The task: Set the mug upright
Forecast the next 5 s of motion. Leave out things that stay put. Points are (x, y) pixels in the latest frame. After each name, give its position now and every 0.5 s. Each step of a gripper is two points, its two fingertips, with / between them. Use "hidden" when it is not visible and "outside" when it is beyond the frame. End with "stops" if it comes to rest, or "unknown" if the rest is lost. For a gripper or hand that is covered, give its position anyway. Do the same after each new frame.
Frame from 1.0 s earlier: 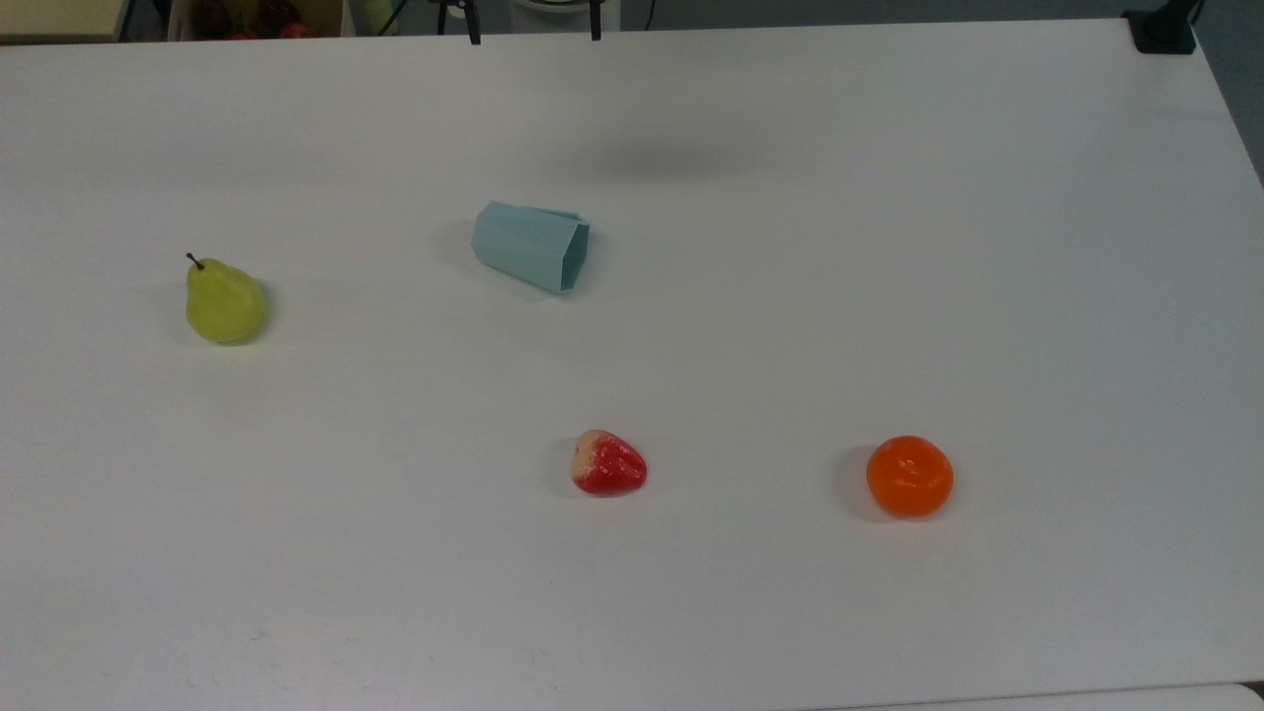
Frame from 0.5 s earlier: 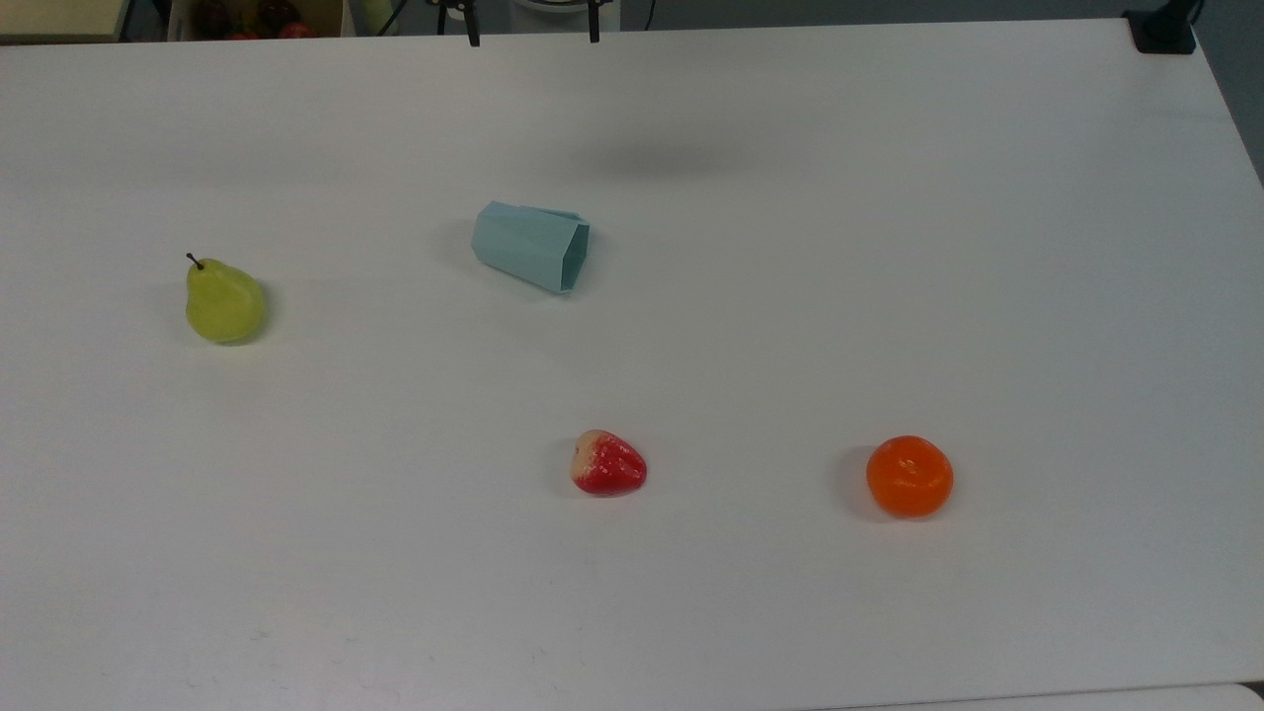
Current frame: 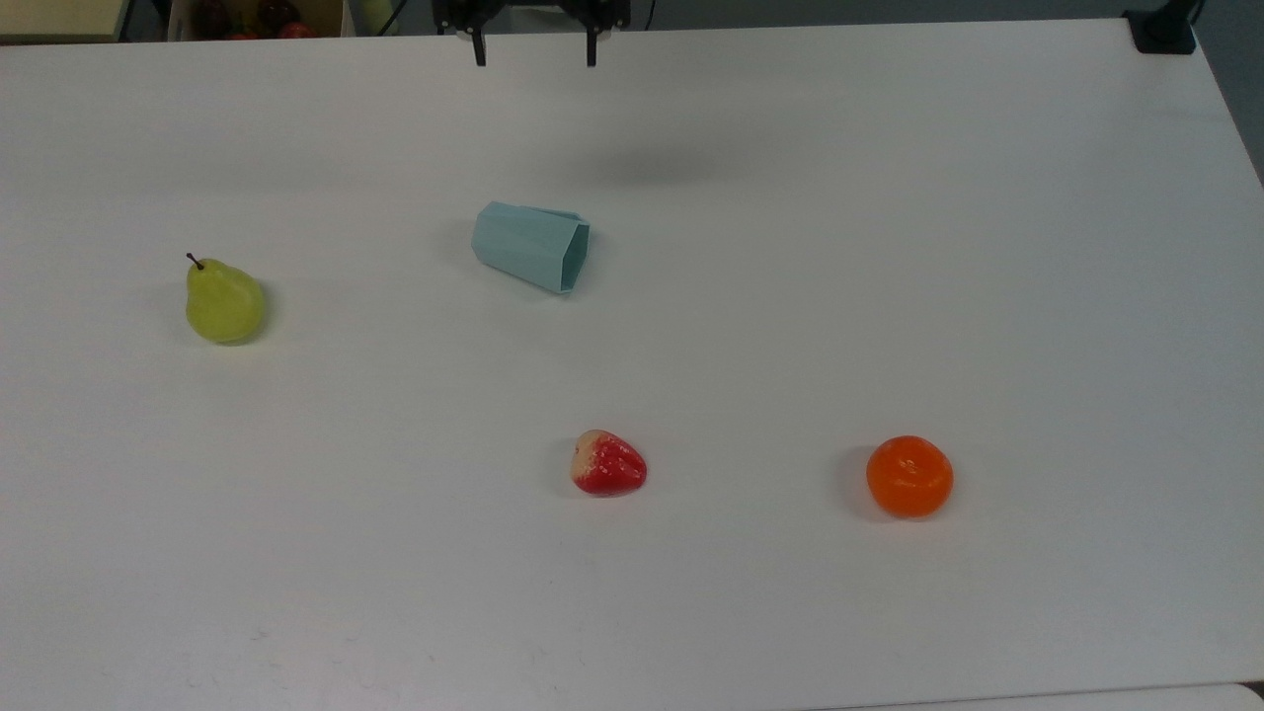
light blue faceted mug: (531, 247) (531, 247) (531, 247) (531, 248) (526, 244) (524, 233) (531, 226) (582, 235) (672, 268) (688, 286) (679, 304)
gripper: (486, 56)/(586, 58) (501, 125)/(592, 146) (533, 198)/(609, 227) (527, 217)/(601, 249) (498, 215)/(557, 243) (500, 207)/(518, 216) (500, 203)/(504, 205) (539, 226)/(543, 228) (642, 269)/(646, 268) (648, 311)/(652, 309) (617, 314)/(663, 295)

